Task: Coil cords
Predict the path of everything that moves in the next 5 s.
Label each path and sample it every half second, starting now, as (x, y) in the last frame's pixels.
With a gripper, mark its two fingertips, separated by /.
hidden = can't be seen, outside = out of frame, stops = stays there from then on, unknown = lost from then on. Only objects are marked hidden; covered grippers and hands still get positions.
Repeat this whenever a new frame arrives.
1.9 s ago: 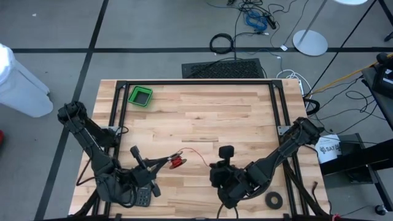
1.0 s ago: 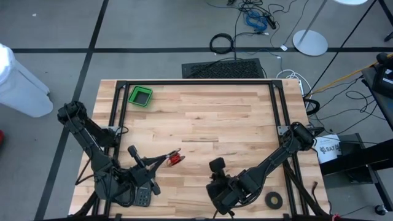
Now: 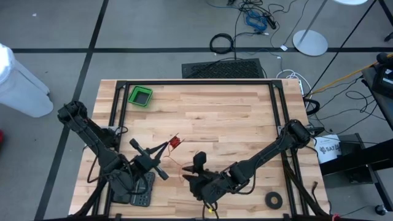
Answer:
red wire spool: (175, 142) (176, 143) (177, 146) (177, 146) (177, 146) (178, 148) (179, 153) (179, 156) (177, 153) (176, 149) (174, 146)
thin red wire: (177, 163) (177, 164) (177, 164) (177, 165) (177, 165) (179, 167) (185, 166) (194, 159) (194, 159) (193, 159) (190, 159)
robot's left gripper: (168, 142)/(168, 142) (168, 143)/(168, 143) (170, 146)/(170, 146) (170, 146)/(170, 146) (170, 146)/(170, 146) (170, 147)/(170, 147) (173, 153)/(173, 153) (172, 155)/(172, 155) (170, 151)/(170, 151) (166, 146)/(166, 147) (167, 145)/(167, 145)
robot's right gripper: (184, 174)/(183, 169) (171, 167)/(172, 160) (169, 160)/(172, 153) (169, 165)/(171, 158) (168, 164)/(169, 159) (169, 164)/(169, 164) (179, 167)/(179, 167) (193, 158)/(193, 158) (195, 145)/(195, 145) (189, 156)/(189, 156) (188, 158)/(189, 157)

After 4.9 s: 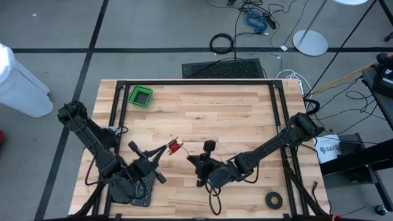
red wire spool: (174, 146) (174, 145) (174, 145) (175, 145) (176, 145) (180, 146) (182, 147) stops
thin red wire: (192, 158) (183, 161) (174, 164) (174, 164) (174, 164) (174, 164) stops
robot's left gripper: (167, 145)/(167, 145) (167, 145)/(167, 145) (167, 144)/(167, 144) (168, 144)/(168, 145) (168, 145)/(168, 145) (172, 145)/(172, 146) (176, 145)/(176, 146) stops
robot's right gripper: (188, 157)/(189, 157) (188, 166)/(189, 161) (186, 166)/(187, 159) (177, 165)/(179, 158) (173, 163)/(175, 156) (172, 163)/(173, 155) (172, 160)/(173, 155) (172, 157)/(172, 157) (172, 159)/(173, 155) (172, 157)/(172, 156) (173, 159)/(173, 159)

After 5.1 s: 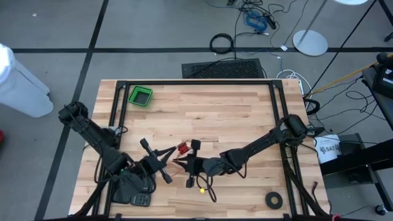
thin red wire: (176, 166) (185, 166) (193, 166) (200, 166) (199, 170) (194, 170) stops
robot's right gripper: (174, 159)/(174, 159) (184, 163)/(184, 163) (194, 157)/(194, 157) (197, 148)/(197, 148) (195, 155)/(195, 154) (194, 157)/(194, 155) (191, 162)/(192, 156) (196, 161)/(198, 153) (190, 161)/(192, 153) (189, 156)/(190, 149) (188, 154)/(189, 152)

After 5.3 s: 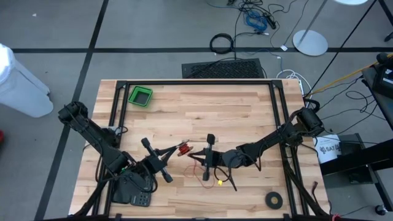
red wire spool: (184, 149) (185, 148) (184, 149) (183, 150) (182, 151) (179, 146) (177, 142) stops
thin red wire: (196, 172) (195, 171) (198, 169) (201, 166) (204, 164) (199, 167) (196, 169) stops
robot's left gripper: (177, 147)/(177, 147) (177, 146)/(177, 146) (178, 148)/(178, 148) (177, 151)/(177, 151) (175, 148)/(175, 148) (171, 143)/(171, 143) stops
robot's right gripper: (189, 155)/(189, 155) (185, 167)/(185, 167) (192, 167)/(192, 167) (206, 148)/(206, 148) (217, 139)/(217, 139) (214, 146)/(215, 144) (198, 158)/(199, 152) (185, 155)/(187, 148) (181, 157)/(182, 150) (180, 156)/(181, 150) (174, 157)/(175, 152)

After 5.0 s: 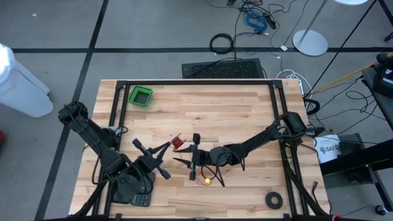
red wire spool: (177, 142) (177, 142) (177, 142) (177, 142) (177, 142) (177, 143) (177, 143) (180, 148) stops
thin red wire: (194, 170) (194, 170) (194, 170) (193, 170) (193, 170) (191, 172) (193, 171) (203, 173) (205, 173) (203, 173) (203, 176)
robot's right gripper: (174, 157)/(175, 152) (175, 154)/(176, 149) (175, 153)/(177, 147) (175, 153)/(177, 147) (176, 152)/(176, 152) (173, 164)/(173, 164) (180, 161)/(180, 161) (209, 157)/(209, 157) (217, 148)/(217, 148) (205, 153)/(205, 153) (208, 155)/(208, 151)

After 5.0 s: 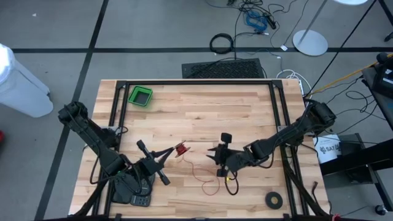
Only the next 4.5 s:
robot's right gripper: (208, 155)/(208, 151) (198, 163)/(199, 155) (188, 163)/(190, 153) (186, 163)/(188, 150) (184, 162)/(185, 150) (184, 156)/(184, 155) (183, 159)/(183, 159) (179, 170)/(179, 170) (191, 170)/(191, 170) (217, 151)/(217, 151)

